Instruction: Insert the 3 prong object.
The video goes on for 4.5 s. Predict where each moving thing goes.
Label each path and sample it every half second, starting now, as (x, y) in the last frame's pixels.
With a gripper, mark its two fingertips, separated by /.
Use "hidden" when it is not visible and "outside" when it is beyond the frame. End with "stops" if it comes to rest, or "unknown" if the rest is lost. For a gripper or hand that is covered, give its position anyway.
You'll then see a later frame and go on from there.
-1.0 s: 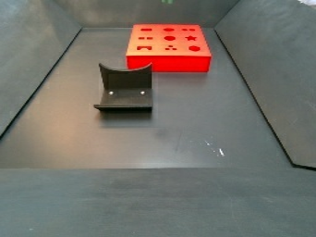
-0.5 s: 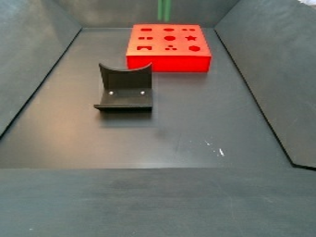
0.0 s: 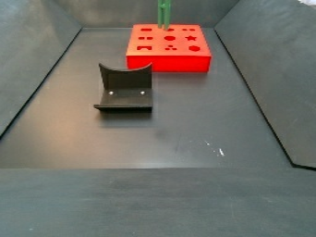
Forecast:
green three-prong peg: (164, 13) (164, 15) (168, 16) (170, 18) (169, 18) (169, 19) (172, 21) (173, 24) (174, 29) (173, 35)
robot gripper: outside outside outside outside outside outside (166, 3)/(181, 0) (165, 7)/(180, 4) (165, 18)/(181, 14) (164, 25)/(179, 21)

